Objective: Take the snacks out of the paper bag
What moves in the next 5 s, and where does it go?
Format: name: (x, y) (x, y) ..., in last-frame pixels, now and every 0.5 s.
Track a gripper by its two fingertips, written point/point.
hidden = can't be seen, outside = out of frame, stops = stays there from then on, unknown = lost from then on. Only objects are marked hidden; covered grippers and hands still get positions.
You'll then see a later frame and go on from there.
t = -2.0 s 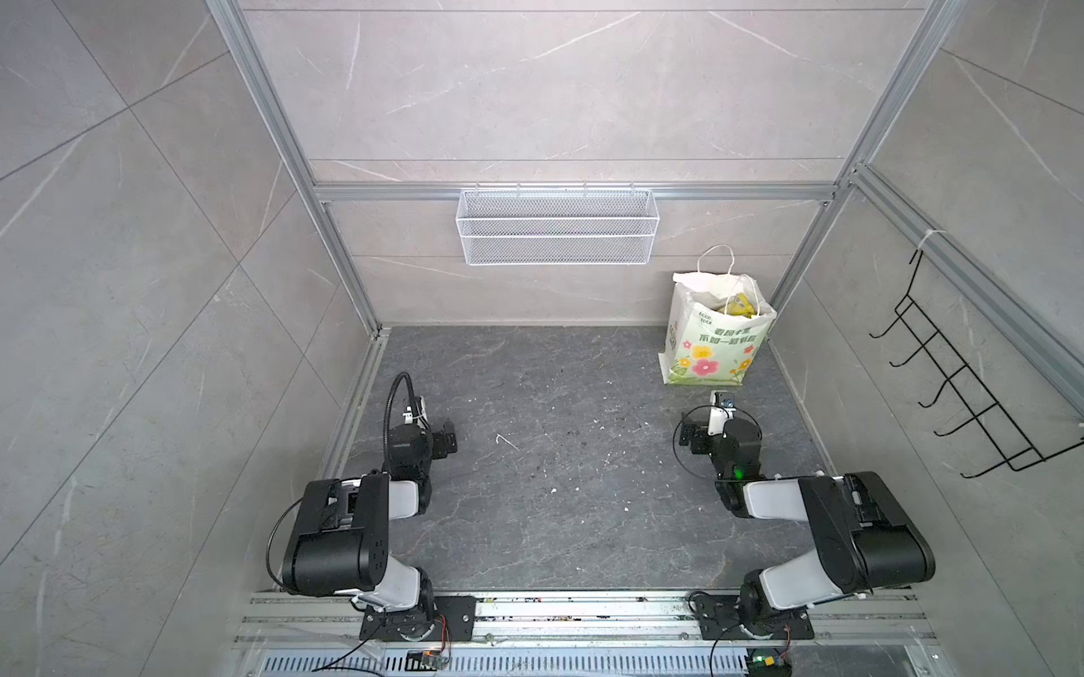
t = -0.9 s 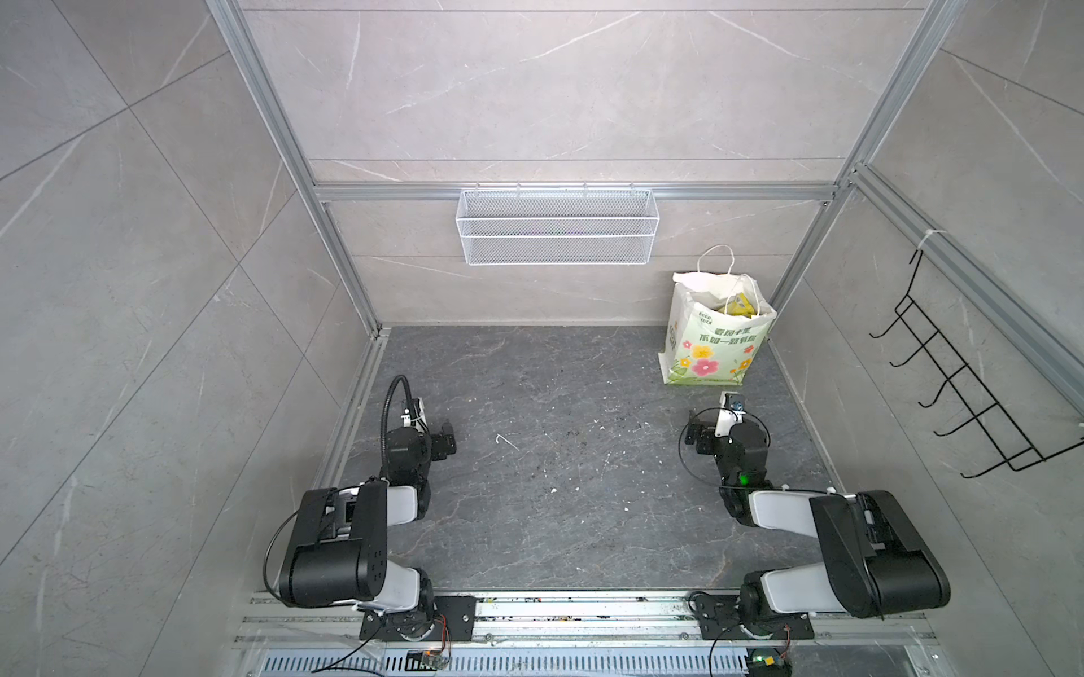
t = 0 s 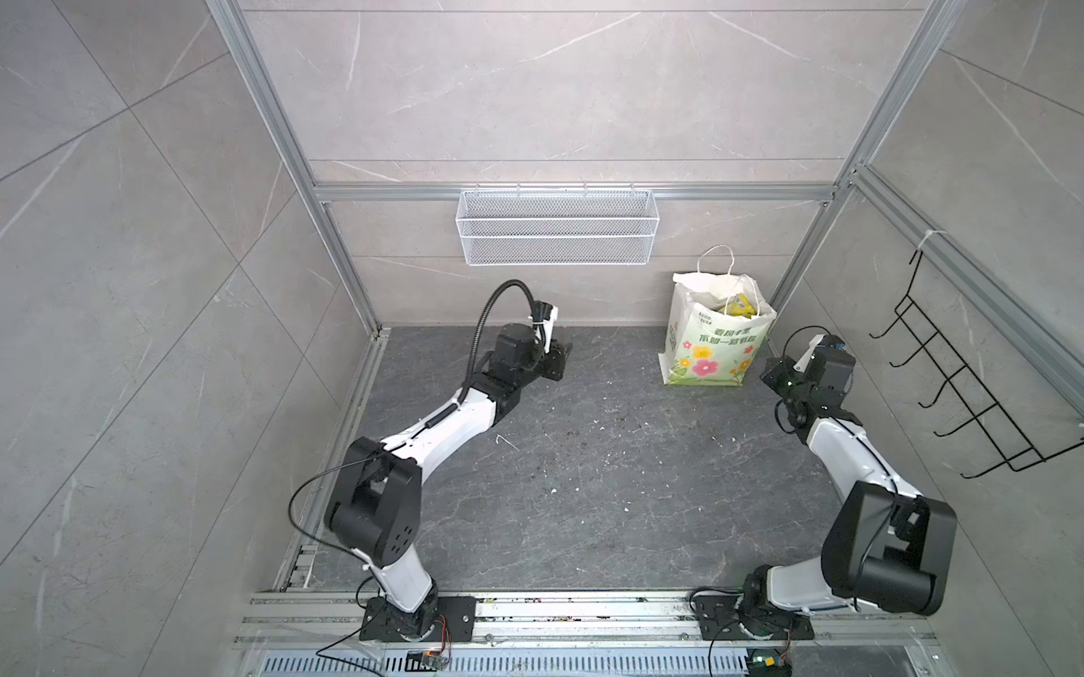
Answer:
floral paper bag: (716, 330) (716, 330) (716, 330) (712, 330) (686, 337) (659, 347) (634, 356) (607, 365) (587, 369) stops
yellow snack packet: (733, 318) (733, 318) (733, 318) (728, 318) (701, 325) (674, 335) (650, 346) (624, 355) (604, 361) stops
robot's left gripper: (556, 342)/(570, 345) (578, 388)/(584, 389) (576, 393)/(583, 395) (569, 388)/(583, 391) (528, 393)/(549, 395) (501, 399)/(524, 400) (480, 418)/(504, 417) (475, 425)/(499, 423) (478, 419)/(502, 418) (480, 416)/(504, 416) (488, 398)/(515, 400)
robot's right gripper: (770, 360)/(776, 366) (782, 353)/(783, 353) (755, 334)/(756, 334) (726, 332)/(726, 333) (694, 340)/(694, 341) (672, 354)/(672, 354) (652, 361)/(652, 361) (628, 380)/(628, 380) (612, 387)/(612, 387) (615, 383)/(615, 384) (629, 370)/(631, 372)

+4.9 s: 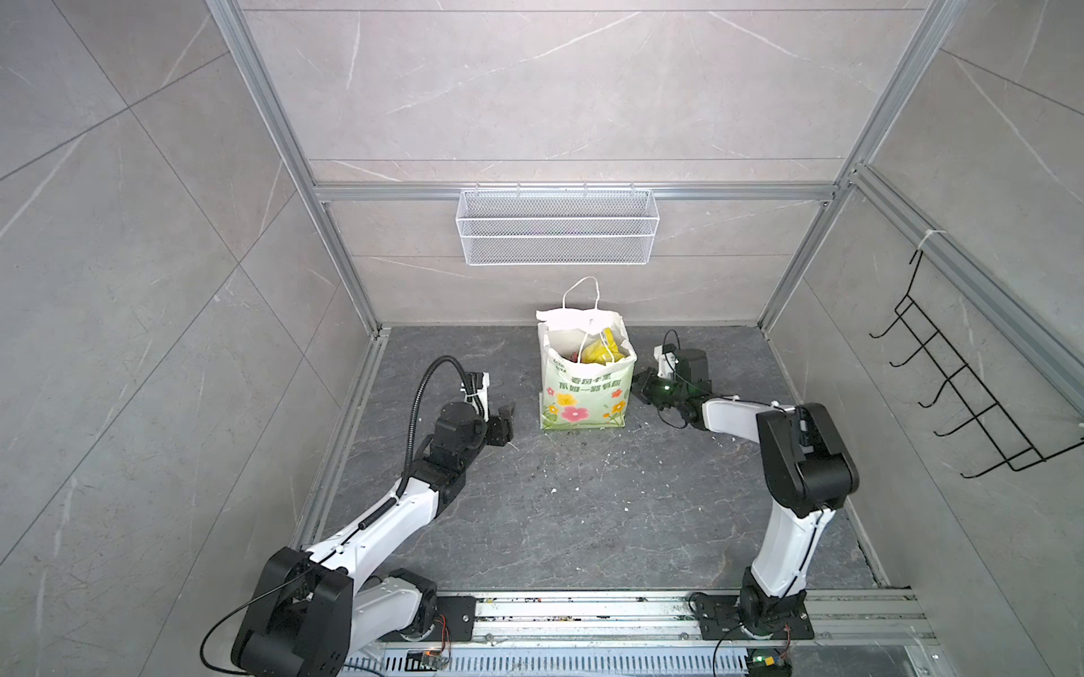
floral paper bag: (584, 371) (584, 371) (584, 371) (584, 371) (584, 371) (584, 371) (584, 371) (585, 370) (586, 369) (590, 359) (588, 346)
robot's left gripper: (486, 403)/(513, 406) (511, 371)/(536, 379) (518, 377)/(543, 388) (522, 382)/(545, 394) (522, 383)/(546, 394) (522, 382)/(546, 395) (523, 383)/(546, 396) (522, 386)/(546, 399) (519, 387)/(542, 400) (509, 390)/(535, 402) (508, 386)/(534, 398)
robot's right gripper: (623, 381)/(624, 382) (642, 295)/(655, 297) (601, 300)/(620, 293) (600, 323)/(616, 314) (593, 317)/(604, 310) (589, 318)/(599, 309) (591, 318)/(600, 310) (595, 318)/(596, 317) (592, 319)/(593, 318) (599, 305)/(600, 304) (602, 293)/(603, 293)

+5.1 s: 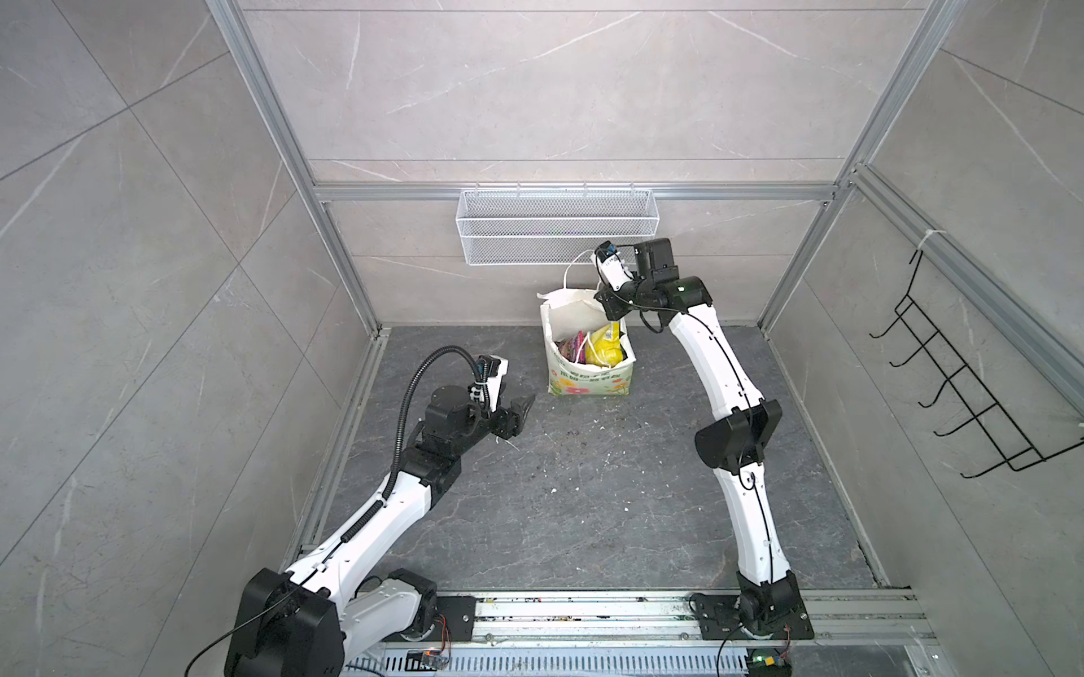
floral paper bag: (588, 344) (569, 369) (566, 386) (564, 421) (566, 425) stops
yellow snack packet: (605, 349) (584, 377) (583, 396) (581, 425) (581, 428) (585, 430) (590, 432) (592, 432) (589, 434) (577, 435) (543, 417)
pink and purple snack packet: (574, 352) (552, 372) (549, 398) (545, 420) stops
robot's left gripper: (507, 385)/(533, 397) (498, 392)/(525, 403) (483, 392)/(511, 402) (488, 404)/(514, 414) (534, 416)/(556, 428) (574, 426)/(594, 434) (586, 420)/(605, 427) (588, 419)/(593, 421) (585, 419)/(585, 420) (574, 430)/(574, 430) (531, 409)/(531, 410)
robot's right gripper: (597, 296)/(598, 295) (590, 331)/(591, 330) (588, 346)/(589, 345) (576, 390)/(576, 389) (577, 389)/(578, 388) (583, 385)/(584, 384) stops

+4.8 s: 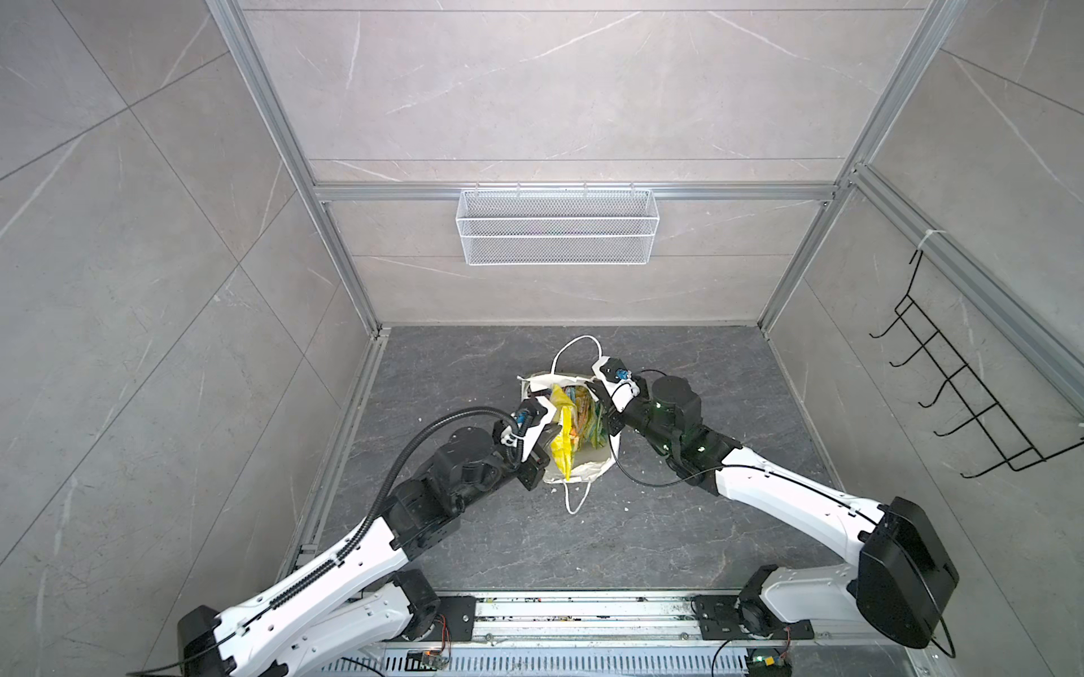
yellow snack packet: (564, 432) (512, 394) (482, 403) (452, 411) (428, 410) (422, 403) stops
robot's left gripper: (558, 426)/(558, 426) (500, 387)/(500, 387) (463, 373)/(463, 373) (449, 388)/(449, 389) (440, 390)/(440, 390) (434, 383)/(442, 388) (428, 366)/(444, 372) (431, 392)/(443, 392) (426, 392)/(438, 390) (422, 382)/(441, 378) (457, 396)/(482, 396)

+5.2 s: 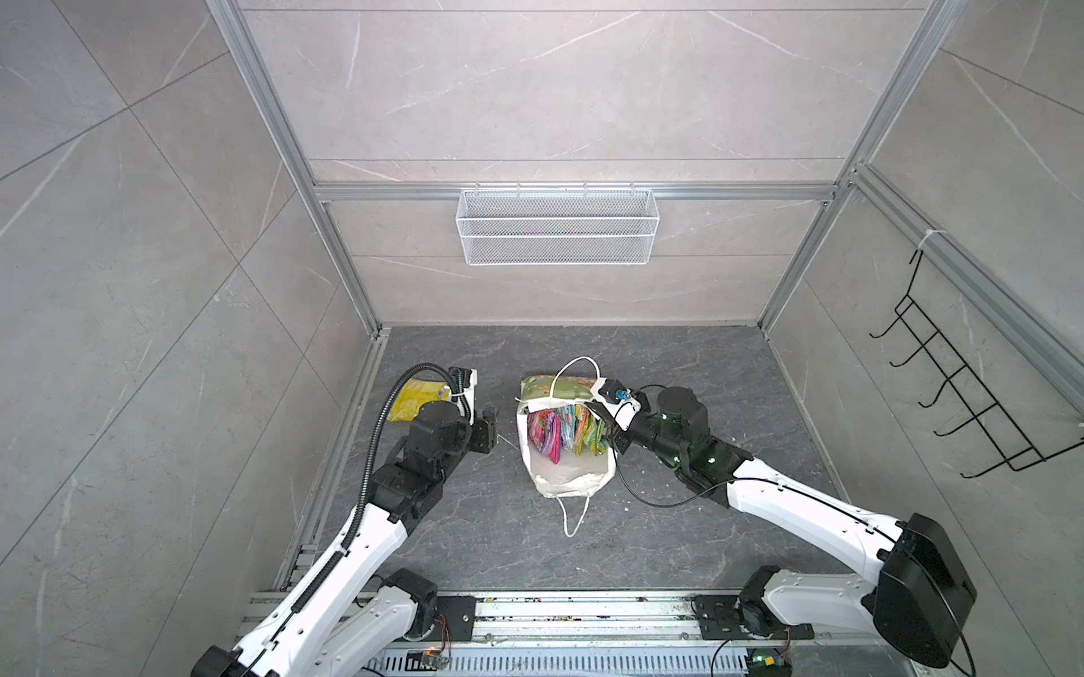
floral paper bag: (566, 435) (567, 433) (569, 432) (568, 423) (571, 420) (576, 419) (585, 416) stops
pink and purple snack packet: (545, 433) (548, 433) (546, 429) (544, 421) (550, 417) (558, 414) (569, 410) stops
robot's left gripper: (470, 403)/(497, 407) (533, 432)/(558, 442) (554, 436)/(579, 444) (549, 432)/(566, 437) (561, 430)/(562, 430) (566, 428)/(566, 429) (585, 417)/(585, 417) (573, 404)/(587, 410) (579, 406)/(596, 416) (584, 404)/(600, 414) (591, 402)/(598, 405)
robot's right gripper: (588, 403)/(589, 402) (589, 402)/(590, 401) (588, 399)/(589, 398) (589, 396)/(590, 395) (592, 393)/(593, 392) (601, 389)/(602, 388) (624, 380)/(625, 379) (609, 389)/(610, 388) stops

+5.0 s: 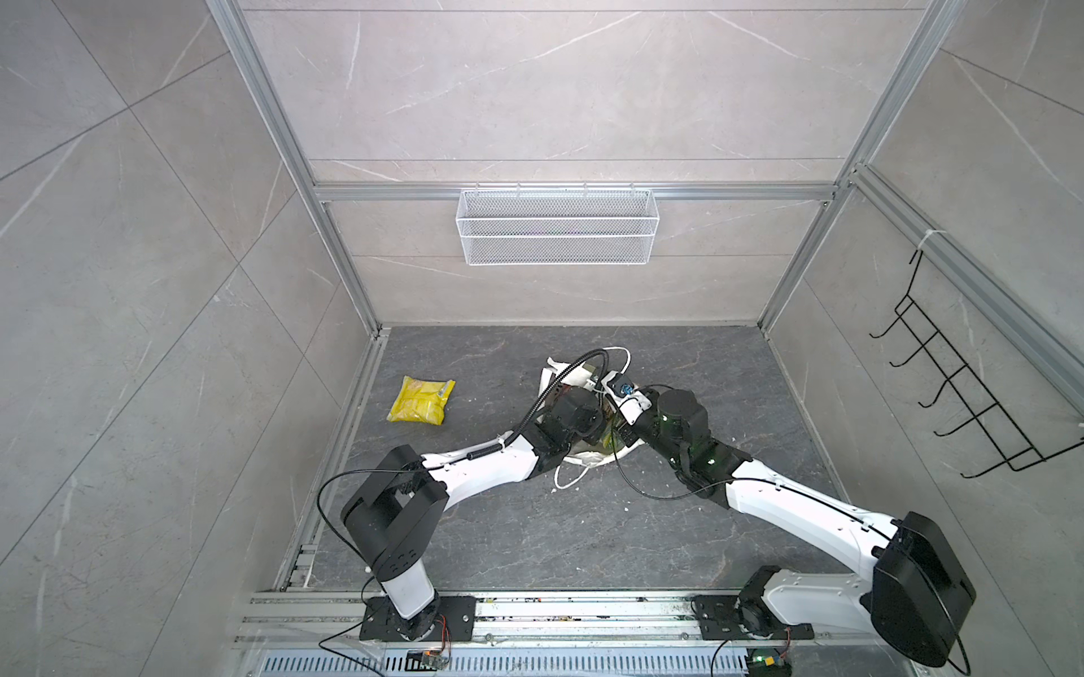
pink and purple snack packet: (566, 405) (566, 403) (564, 401) (566, 401) (566, 403) (567, 407) (569, 414) (566, 419) (542, 394) (459, 367) (503, 384)
robot's left gripper: (591, 402)/(598, 405) (584, 404)/(594, 409) (576, 408)/(588, 414) (581, 412)/(583, 413) (580, 409)/(580, 410) (580, 410)/(580, 410) (582, 413)/(582, 414) (578, 420)/(578, 420) (544, 398)/(544, 398) (468, 361)/(469, 361) (499, 374)/(499, 374)

